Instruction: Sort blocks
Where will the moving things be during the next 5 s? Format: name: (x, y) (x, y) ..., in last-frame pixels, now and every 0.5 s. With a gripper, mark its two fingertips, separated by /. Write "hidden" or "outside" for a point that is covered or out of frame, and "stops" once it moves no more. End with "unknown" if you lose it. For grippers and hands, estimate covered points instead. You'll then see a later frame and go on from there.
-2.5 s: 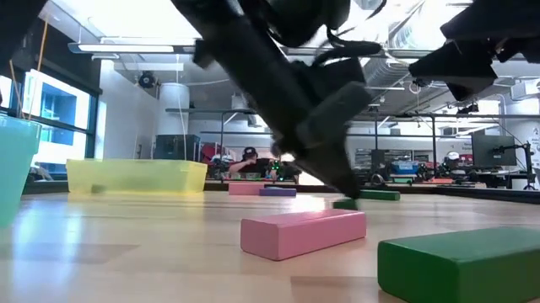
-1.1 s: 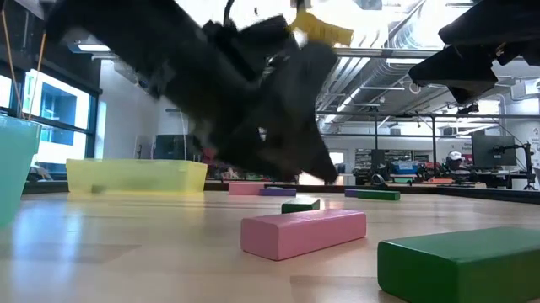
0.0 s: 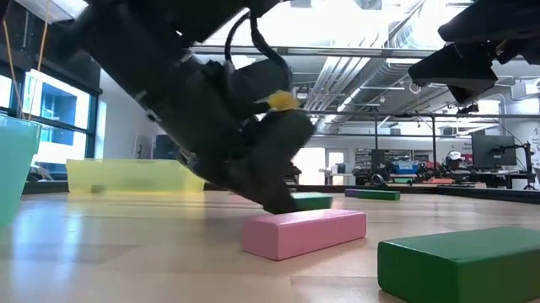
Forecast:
green block: (300, 203) (219, 120) (156, 131) (130, 174) (122, 186) stops
robot's left gripper: (275, 206)/(282, 210) (200, 79)/(204, 80) (134, 124)/(137, 128) (131, 159)/(136, 162) (120, 156)/(134, 163) (188, 118)/(201, 115) (239, 151)/(251, 148) (267, 179)/(277, 183) (268, 189)/(279, 192) (284, 164)/(294, 170) (272, 172)/(283, 174)
robot's right gripper: (438, 42)/(411, 75) (438, 42)/(411, 75) (437, 42)/(411, 75) (433, 43)/(409, 75) (433, 43)/(409, 75) (428, 45)/(406, 76) (427, 45)/(405, 76) (419, 49)/(400, 78) (421, 54)/(401, 82) (422, 61)/(403, 88) (422, 61)/(403, 87)

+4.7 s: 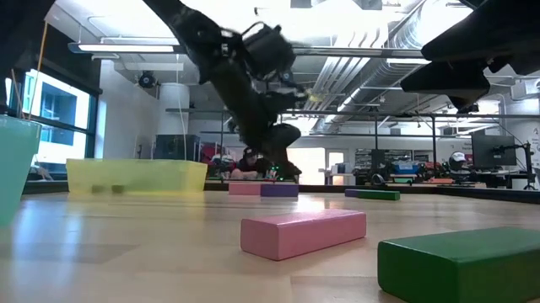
purple block: (279, 190) (279, 190) (288, 191) (301, 193) (386, 87) (415, 17) hidden hidden hidden hidden hidden
robot's left gripper: (274, 160)/(284, 167) (273, 174)/(283, 176) (269, 195)/(277, 198) (289, 197)/(290, 198) (361, 110)/(364, 108) (402, 24)/(407, 19) (407, 13)/(413, 7) (395, 32)/(418, 8) (393, 41)/(417, 16) (391, 47)/(414, 24) (390, 49)/(414, 26)
robot's right gripper: (422, 60)/(403, 87) (422, 61)/(403, 88) (422, 61)/(403, 88) (409, 62)/(396, 86) (435, 31)/(410, 61) outside/(413, 24) outside/(410, 5) outside outside outside outside

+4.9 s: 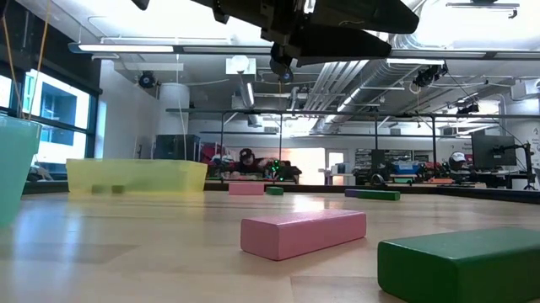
green block: (378, 194) (378, 194) (378, 194) (378, 194) (378, 194) (377, 194) (373, 169) (366, 128) (361, 114) (357, 119) (358, 119)
robot's left gripper: (390, 49)/(414, 26) (390, 49)/(414, 25) (389, 51)/(413, 28) (333, 73)/(353, 63) (305, 56)/(322, 44) (268, 47)/(280, 31) (238, 79)/(245, 59) (300, 80)/(309, 58) (341, 100)/(363, 70) (336, 128)/(358, 111) (342, 124)/(353, 115)
robot's right gripper: outside outside (391, 18)/(398, 14) (405, 152)/(407, 142) (382, 188)/(389, 185) (396, 203)/(399, 202) (394, 204)/(395, 205) (389, 143)/(384, 147) (394, 126)/(388, 129) stops

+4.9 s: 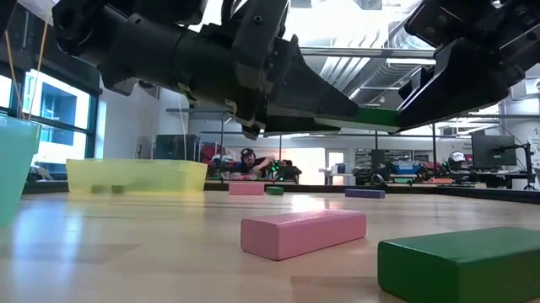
green block: (358, 119) (360, 119) (234, 123) (178, 150) (144, 174) (143, 182) stops
pink block: (304, 234) (304, 234) (304, 234) (304, 234) (304, 234) (304, 234) (304, 234) (304, 234) (307, 217) (325, 135) (343, 53)
robot's left gripper: (341, 125)/(355, 113) (345, 124)/(350, 119) (227, 122)/(233, 122) (157, 124)/(162, 126) (138, 157)/(144, 160) (142, 150)/(154, 156) (172, 111)/(186, 111) (217, 59)/(232, 48) (232, 81)/(249, 70) (231, 79)/(248, 67) (232, 53)/(249, 41)
robot's right gripper: (393, 126)/(387, 129) (397, 126)/(388, 132) (420, 162)/(410, 166) (416, 153)/(407, 156) (416, 153)/(407, 157) (417, 153)/(408, 157) (411, 145)/(403, 151) (396, 64)/(376, 82) (344, 204)/(312, 197) (325, 246)/(313, 240) (335, 94)/(329, 99)

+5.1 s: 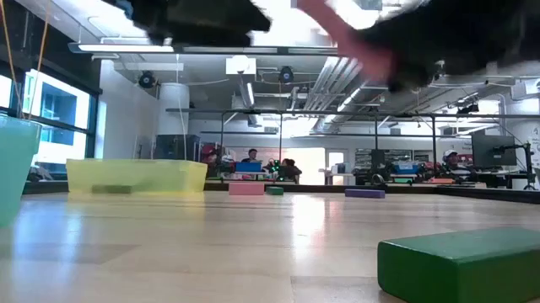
green block: (468, 265) (468, 265) (468, 265) (468, 265) (468, 265) (468, 265) (468, 265) (468, 265) (453, 238) (416, 172) (378, 105)
robot's left gripper: (249, 42)/(266, 29) outside outside outside outside outside outside outside outside outside outside
robot's right gripper: (348, 47)/(341, 56) outside outside outside outside/(341, 23) outside/(341, 26) outside/(341, 26) outside/(390, 12) (538, 182)/(406, 179) (506, 266)/(421, 245) (391, 200)/(375, 195)

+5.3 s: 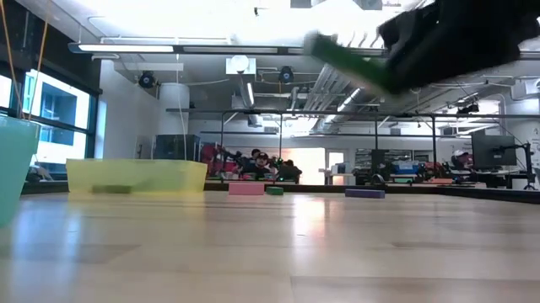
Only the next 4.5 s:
green block: (355, 65) hidden hidden hidden hidden hidden (154, 161) (164, 177) (168, 185) (170, 188)
robot's left gripper: outside outside outside outside outside (204, 65)/(208, 67) (153, 154)/(157, 156) (156, 161)/(165, 164) (157, 152)/(168, 156) (255, 115)/(263, 114)
robot's right gripper: (383, 96)/(374, 96) outside outside outside outside outside outside stops

